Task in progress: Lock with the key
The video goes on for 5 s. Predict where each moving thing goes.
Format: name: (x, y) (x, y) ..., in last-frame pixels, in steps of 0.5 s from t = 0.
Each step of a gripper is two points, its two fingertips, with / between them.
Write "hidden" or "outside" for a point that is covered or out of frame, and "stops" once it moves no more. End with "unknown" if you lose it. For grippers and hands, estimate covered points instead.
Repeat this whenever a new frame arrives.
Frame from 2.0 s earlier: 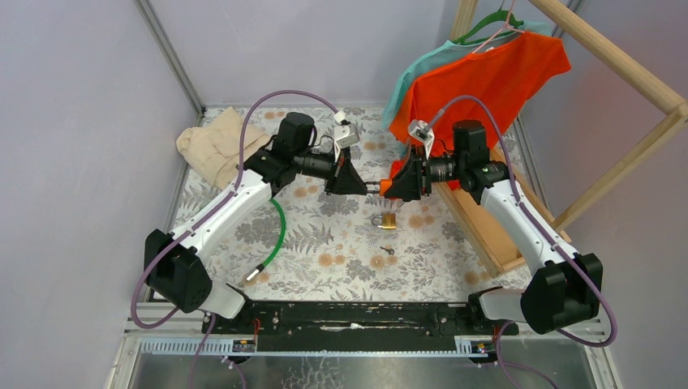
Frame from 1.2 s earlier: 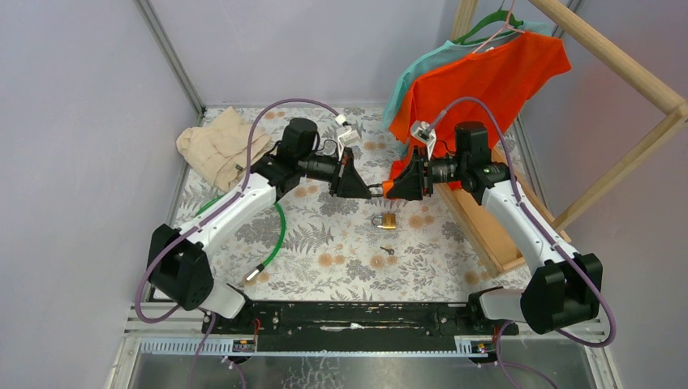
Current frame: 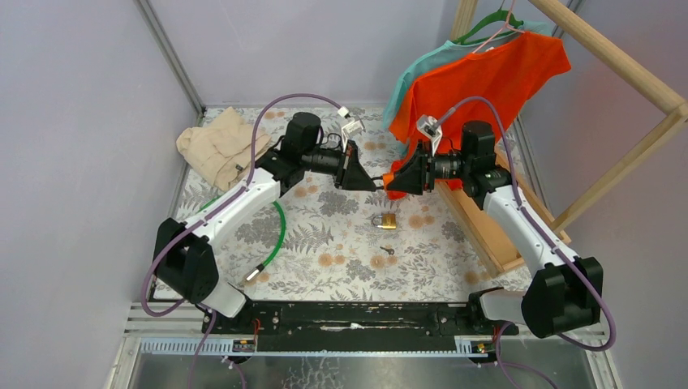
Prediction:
orange padlock: (385, 182) (387, 175) (386, 178) (385, 181) (384, 183) (384, 185) (378, 189) (373, 193) (372, 196) (370, 195) (351, 176)
bunch of black keys: hidden hidden hidden hidden hidden hidden hidden (391, 199) (389, 201) (396, 200) (398, 221)
robot's left gripper: (377, 186)/(377, 186) (380, 181)/(380, 181) (383, 177)/(383, 177) (379, 181)/(379, 181) (381, 179)/(383, 185) (380, 185)/(380, 187) (372, 189)/(372, 189) (365, 194)/(365, 194) (365, 197)/(365, 197) (363, 197)/(363, 197) (351, 184)/(351, 184)
robot's right gripper: (386, 187)/(386, 181) (387, 180)/(387, 175) (386, 175)/(387, 170) (387, 181)/(387, 176) (384, 188)/(384, 184) (384, 188)/(384, 184) (387, 191)/(392, 172) (393, 202)/(394, 188) (388, 201)/(388, 198) (391, 197)/(391, 197) (402, 216)/(402, 216)

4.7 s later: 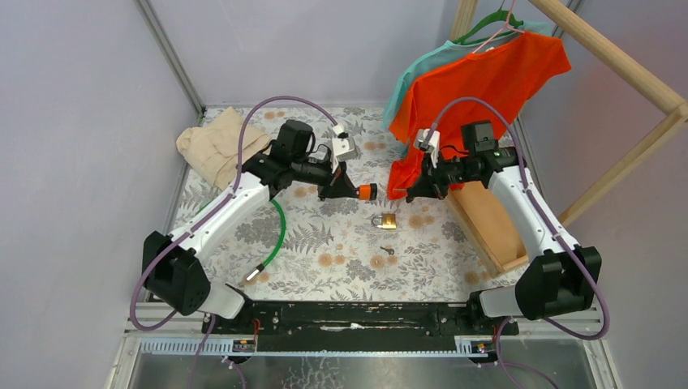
orange padlock: (365, 191) (338, 162) (318, 150) (327, 163) (346, 208) (351, 224) stops
bunch of black keys: (409, 196) (388, 242) (356, 256) (361, 250) stops
robot's left gripper: (358, 193)/(358, 193) (331, 165)/(331, 165) (312, 153)/(312, 153) (319, 161)/(319, 161) (341, 211)/(341, 211) (347, 223)/(347, 223) (346, 221)/(351, 222) (334, 210)/(345, 214) (303, 192)/(317, 207) (271, 241)/(282, 256) (275, 247)/(280, 254)
robot's right gripper: (408, 193)/(408, 193) (386, 237)/(386, 237) (353, 253)/(353, 253) (365, 256)/(366, 233) (392, 208)/(406, 184) (408, 189)/(429, 173) (416, 185)/(437, 171) stops

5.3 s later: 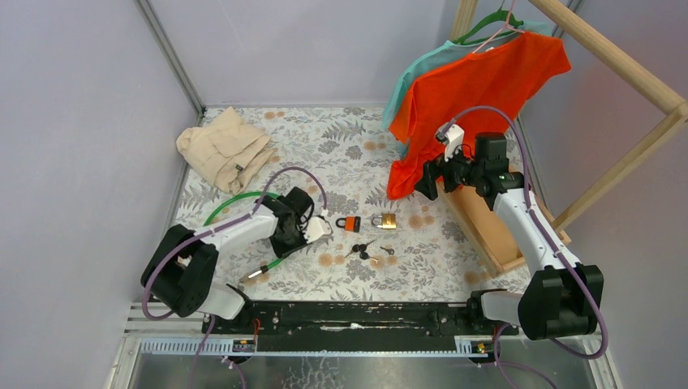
green cable lock: (252, 231) (259, 229) (263, 228) (269, 225) (275, 222) (281, 220) (280, 220) (281, 221) (290, 224) (284, 228) (281, 229)
robot's left gripper: (286, 255)/(286, 257) (284, 268)/(284, 271) (298, 248)/(300, 264) (302, 245)/(307, 253) (298, 263)/(298, 263) (278, 270)/(278, 274) (305, 240)/(310, 253) (311, 246)/(313, 250) (289, 266)/(289, 269) (278, 256)/(276, 272) (249, 234)/(263, 253)
robot's right gripper: (415, 186)/(435, 170) (414, 187)/(434, 171) (413, 188)/(433, 172) (413, 189)/(431, 174) (412, 191)/(430, 176) (410, 193)/(428, 179) (410, 193)/(428, 179) (410, 194)/(428, 179) (406, 198)/(423, 184) (360, 207)/(373, 190) (313, 205)/(327, 190)

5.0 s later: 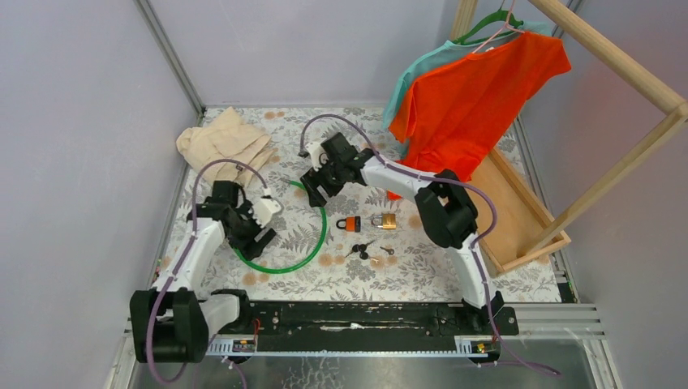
green cable lock: (281, 229) (281, 229) (288, 223) (291, 221) (294, 220) (297, 219) (297, 219) (298, 219) (299, 217) (302, 214) (301, 211)
robot's left gripper: (247, 234)/(261, 253) (213, 230)/(235, 237) (225, 242)/(241, 244) (236, 234)/(252, 234) (248, 233)/(257, 233) (254, 227)/(260, 227) (256, 221)/(262, 222) (257, 218)/(262, 220) (260, 211)/(265, 212) (269, 196)/(273, 197) (274, 178)/(278, 179)
robot's right gripper: (312, 205)/(326, 190) (311, 200)/(321, 191) (324, 187)/(324, 187) (328, 182)/(328, 182) (327, 183)/(327, 183) (327, 189)/(327, 189) (324, 191)/(326, 189) (323, 190)/(326, 188) (325, 189)/(325, 189) (318, 180)/(318, 180) (318, 186)/(318, 186)

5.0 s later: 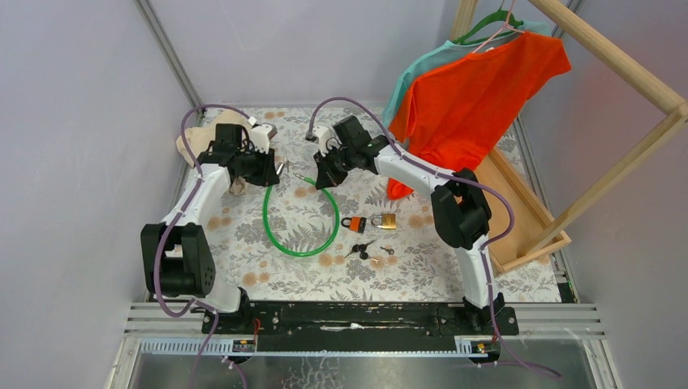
green cable lock: (301, 211) (303, 216) (306, 213) (310, 210) (313, 207) (315, 209) (316, 211) (317, 213) (318, 214) stops
robot's left gripper: (275, 178)/(279, 179) (280, 185)/(284, 186) (283, 178)/(287, 179) (289, 167)/(293, 169) (293, 168)/(297, 170) (296, 171)/(300, 173) (296, 173)/(300, 175) (299, 176)/(302, 178) (300, 175)/(304, 178) (303, 181)/(306, 183) (305, 180)/(308, 183)
robot's right gripper: (318, 186)/(318, 186) (317, 190)/(317, 190) (320, 184)/(320, 184) (325, 180)/(325, 180) (328, 181)/(328, 181) (329, 182)/(329, 182) (329, 182)/(329, 182) (330, 183)/(330, 183) stops

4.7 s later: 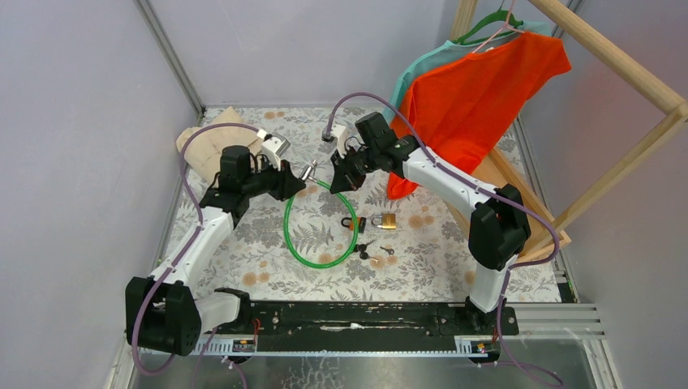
green cable lock: (320, 218) (324, 216) (330, 214) (315, 222) (307, 228) (306, 238) (313, 242) (318, 237) (320, 215) (325, 215) (321, 211)
robot's left gripper: (304, 181)/(307, 184) (304, 180)/(308, 183) (306, 181)/(309, 183) (310, 185)/(313, 187) (310, 187)/(313, 191) (310, 201)/(313, 205) (311, 205)/(314, 208) (312, 201)/(314, 204) (312, 180)/(314, 184) (317, 184)/(320, 191) (320, 187)/(321, 191)
robot's right gripper: (331, 190)/(331, 190) (331, 186)/(331, 186) (333, 181)/(333, 181) (333, 200)/(333, 200) (331, 204)/(331, 204) (331, 218)/(331, 217) (327, 219)/(328, 216) (326, 211)/(326, 211) (327, 190)/(327, 189) (328, 190)/(328, 189) (323, 187)/(323, 186)

